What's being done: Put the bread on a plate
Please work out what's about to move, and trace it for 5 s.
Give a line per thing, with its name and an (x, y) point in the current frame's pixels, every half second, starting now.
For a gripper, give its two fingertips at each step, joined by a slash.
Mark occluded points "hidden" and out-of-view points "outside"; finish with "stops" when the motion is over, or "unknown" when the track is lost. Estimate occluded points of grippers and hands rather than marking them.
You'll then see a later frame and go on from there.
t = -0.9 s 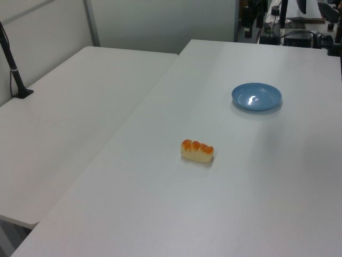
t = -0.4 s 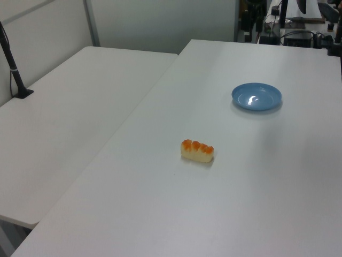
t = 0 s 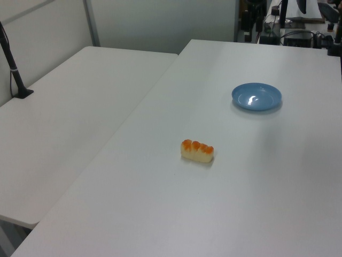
golden bread roll: (197, 151) (197, 151) (197, 151) (197, 151) (197, 151) (197, 151) (197, 148) (202, 127) (226, 74) (248, 61) (255, 78)
gripper: (259, 33)/(248, 42) (254, 40)/(244, 49) (229, 72)/(218, 83) (215, 109)/(203, 122) (210, 135)/(198, 150) (205, 147)/(193, 161) (199, 154)/(195, 159) (201, 140)/(198, 144) (229, 77)/(227, 80) (253, 61)/(251, 63) (258, 83)/(257, 86)

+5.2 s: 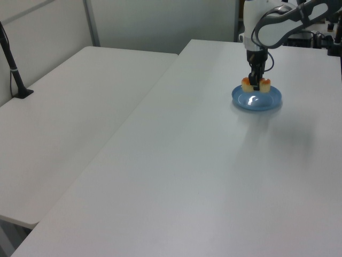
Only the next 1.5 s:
golden bread roll: (256, 85) (256, 97) stops
gripper: (259, 87)/(257, 90) (260, 86)/(253, 97) (256, 70)/(245, 81) (251, 49)/(240, 60)

